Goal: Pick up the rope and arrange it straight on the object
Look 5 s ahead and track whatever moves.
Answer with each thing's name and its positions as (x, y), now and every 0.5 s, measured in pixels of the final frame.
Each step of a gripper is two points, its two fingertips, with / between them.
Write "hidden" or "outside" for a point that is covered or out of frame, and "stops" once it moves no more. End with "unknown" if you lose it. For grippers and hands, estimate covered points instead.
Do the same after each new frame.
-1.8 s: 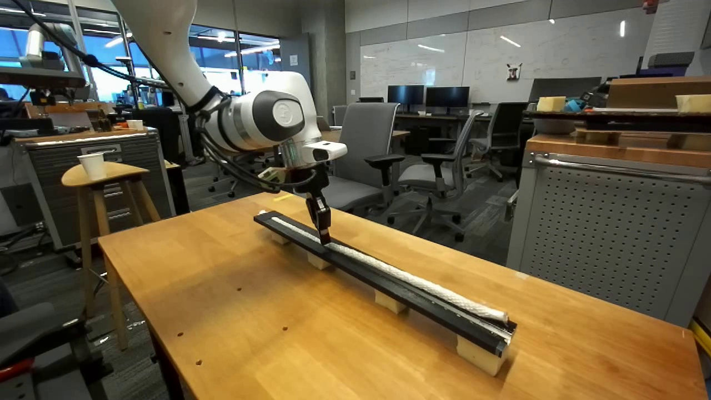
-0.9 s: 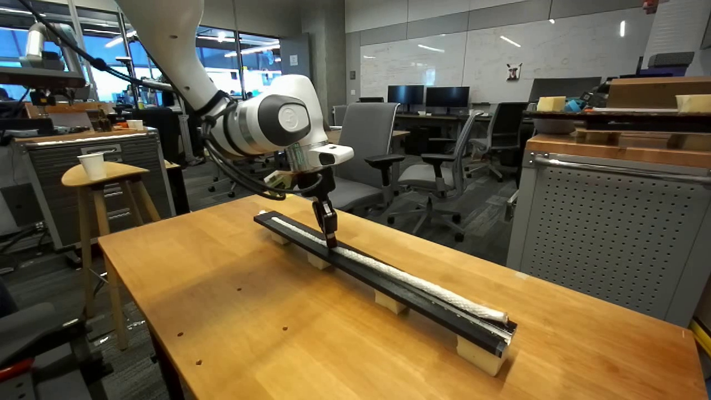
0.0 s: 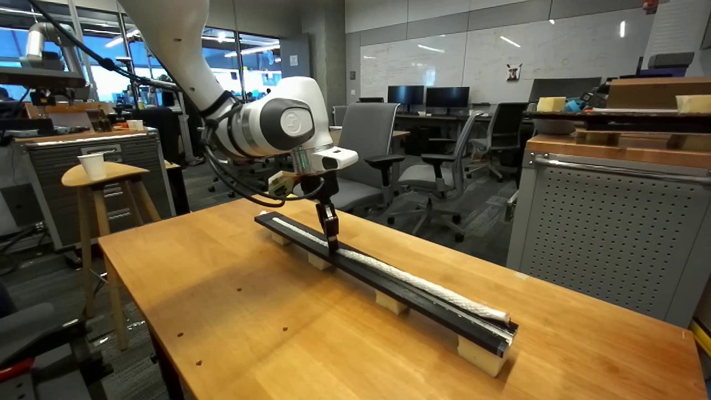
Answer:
gripper: (335, 249)/(335, 249) (346, 244)/(346, 244) (348, 256)/(348, 256) (349, 258)/(349, 257) (357, 258)/(357, 258) (369, 261)/(368, 261) (370, 267)/(370, 267) (371, 266)/(371, 265) (382, 269)/(382, 269) stops

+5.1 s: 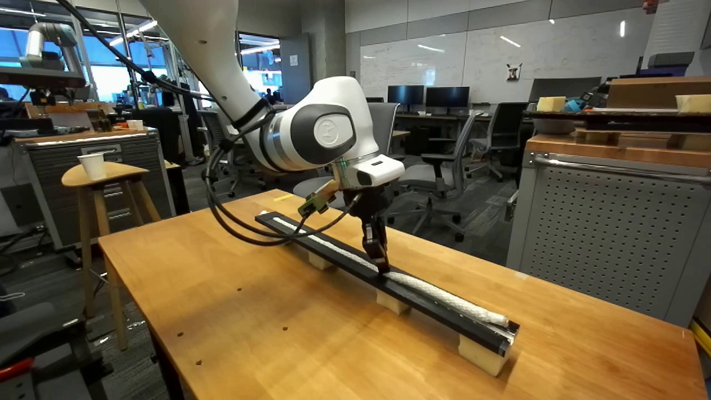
gripper: (385, 272)/(385, 272) (388, 273)/(388, 272) (391, 274)/(391, 274) (392, 276)/(392, 276) (393, 276)/(393, 276) (391, 276)/(391, 275) (400, 278)/(400, 278) (402, 286)/(402, 285) (402, 287)/(402, 286) (403, 284)/(403, 283) (410, 278)/(410, 278)

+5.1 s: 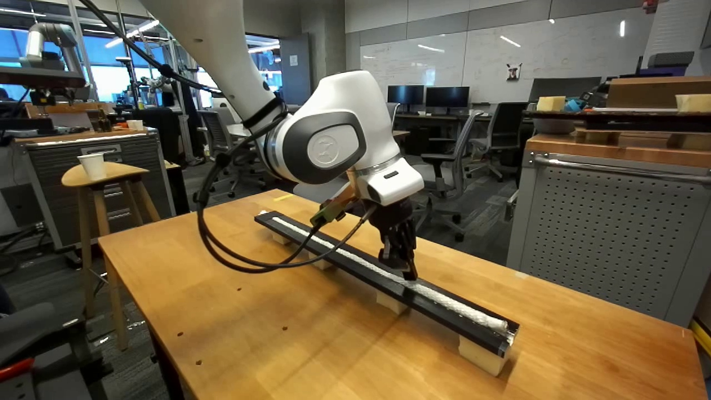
gripper: (411, 279)/(412, 279) (415, 289)/(415, 288) (416, 289)/(416, 289) (417, 290)/(417, 289) (427, 295)/(427, 294) (436, 297)/(437, 296) (442, 294)/(442, 294) (443, 303)/(443, 302) stops

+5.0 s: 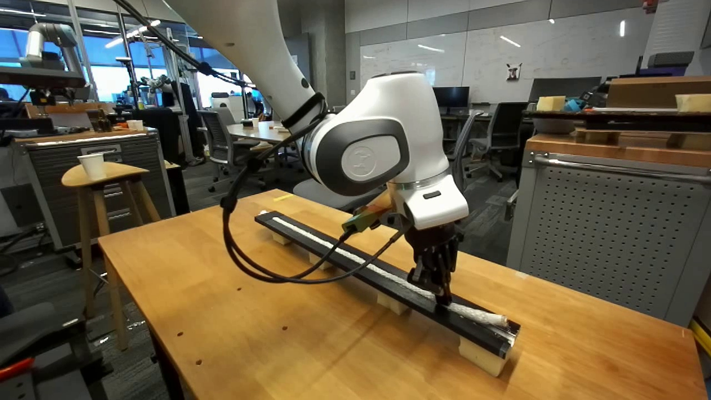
gripper: (444, 304)/(444, 304) (459, 310)/(459, 310) (470, 313)/(470, 312) (472, 321)/(473, 320) (472, 320)/(472, 319) (469, 313)/(470, 312) (467, 310)/(467, 309) (453, 301)/(453, 301) stops

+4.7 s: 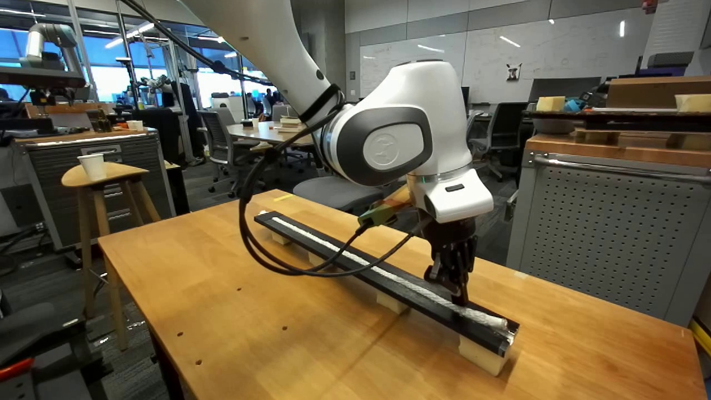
gripper: (461, 305)/(461, 305) (454, 305)/(454, 305) (459, 311)/(459, 310) (484, 317)/(484, 317) (496, 304)/(496, 304) (492, 325)/(493, 325) (491, 337)/(491, 336) (492, 341)/(493, 340) (498, 312)/(498, 312) stops

